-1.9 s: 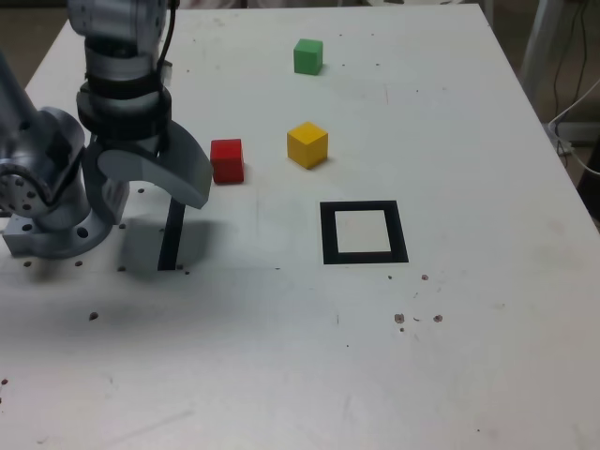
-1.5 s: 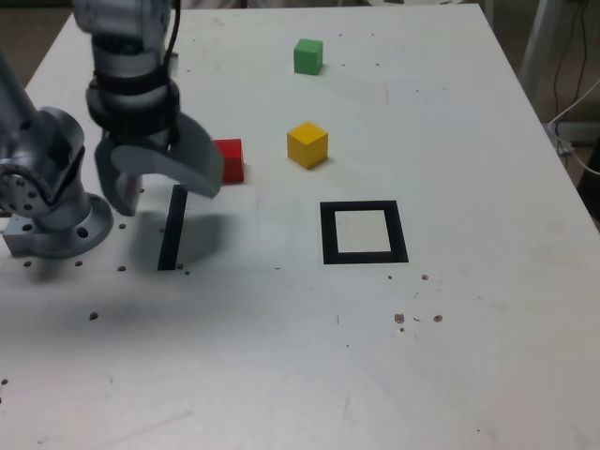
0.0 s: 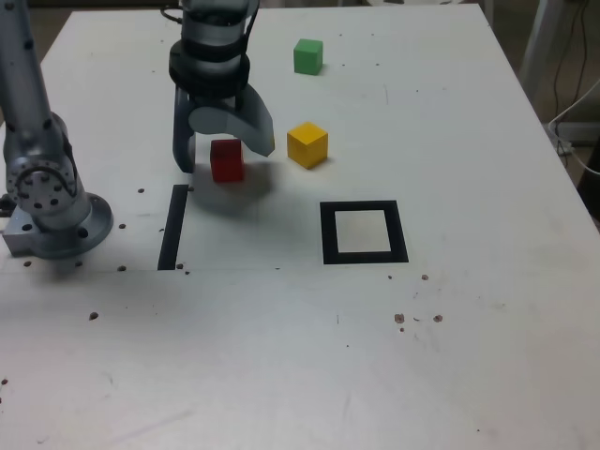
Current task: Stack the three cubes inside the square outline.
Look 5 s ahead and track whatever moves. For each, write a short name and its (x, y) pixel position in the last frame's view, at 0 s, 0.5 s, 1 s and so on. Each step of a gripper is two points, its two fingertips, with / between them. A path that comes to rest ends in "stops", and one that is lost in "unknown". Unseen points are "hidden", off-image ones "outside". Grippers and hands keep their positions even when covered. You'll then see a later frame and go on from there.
red cube: (227, 160) (225, 160) (222, 159) (220, 158) (256, 164) (305, 181) (333, 201) (348, 215) (356, 221) stops
gripper: (261, 168)/(194, 162) (235, 170)/(214, 168) (228, 173)/(207, 170) (229, 170)/(208, 168) (271, 173)/(248, 169) (321, 193)/(297, 189) (344, 214)/(321, 210) (357, 227)/(333, 223) (409, 236)/(338, 224) (407, 234)/(328, 221) (355, 167)/(279, 157)

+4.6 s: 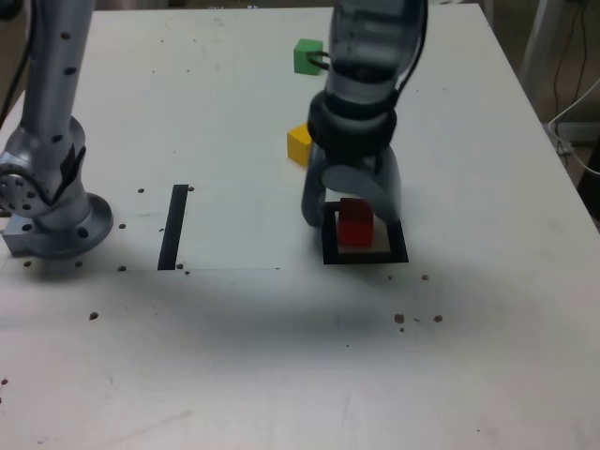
yellow cube: (307, 144) (307, 144) (307, 144) (309, 145) (311, 145) (313, 144) (315, 143) (322, 147) (339, 161) (342, 185) (353, 192)
gripper: (400, 224)/(322, 211) (351, 156)/(276, 149) (349, 138)/(281, 141) (339, 154)/(283, 154) (312, 155)/(294, 154) (312, 156)/(294, 155) (315, 150)/(295, 148) (330, 161)/(308, 158) (349, 176)/(325, 171) (354, 200)/(330, 194) (366, 207)/(341, 201)

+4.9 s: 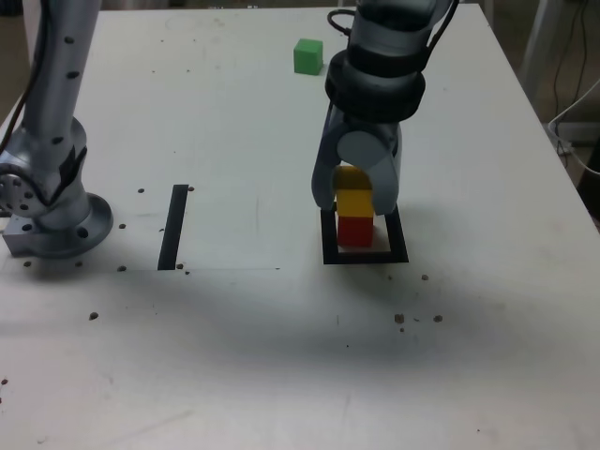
gripper: (364, 207)/(340, 201) (370, 211)/(339, 203) (416, 224)/(335, 204) (402, 162)/(320, 149) (352, 84)/(282, 78) (342, 45)/(276, 37) (335, 47)/(274, 35) (341, 58)/(285, 46) (337, 77)/(291, 65) (310, 76)/(294, 72) (311, 76)/(295, 73)

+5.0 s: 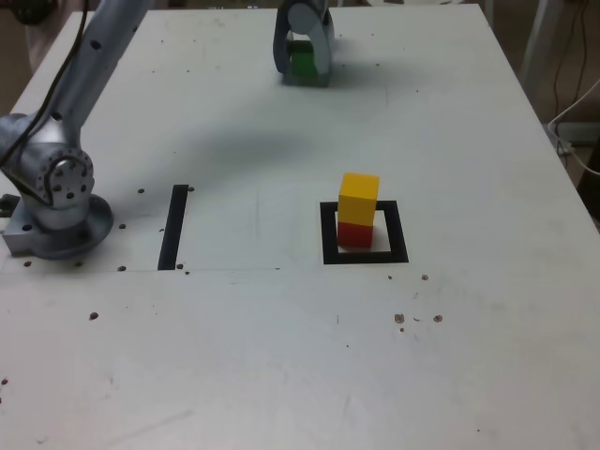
green cube: (303, 58) (308, 49) (319, 48) (326, 87) (332, 126) (341, 155) (354, 163) (358, 167) stops
gripper: (311, 76)/(295, 73) (317, 68)/(301, 65) (328, 71)/(309, 68) (344, 115)/(321, 111) (342, 156)/(318, 150) (349, 189)/(325, 182) (362, 193)/(338, 186) (373, 202)/(342, 195) (424, 215)/(336, 194) (403, 161)/(313, 149) (294, 167)/(209, 156)

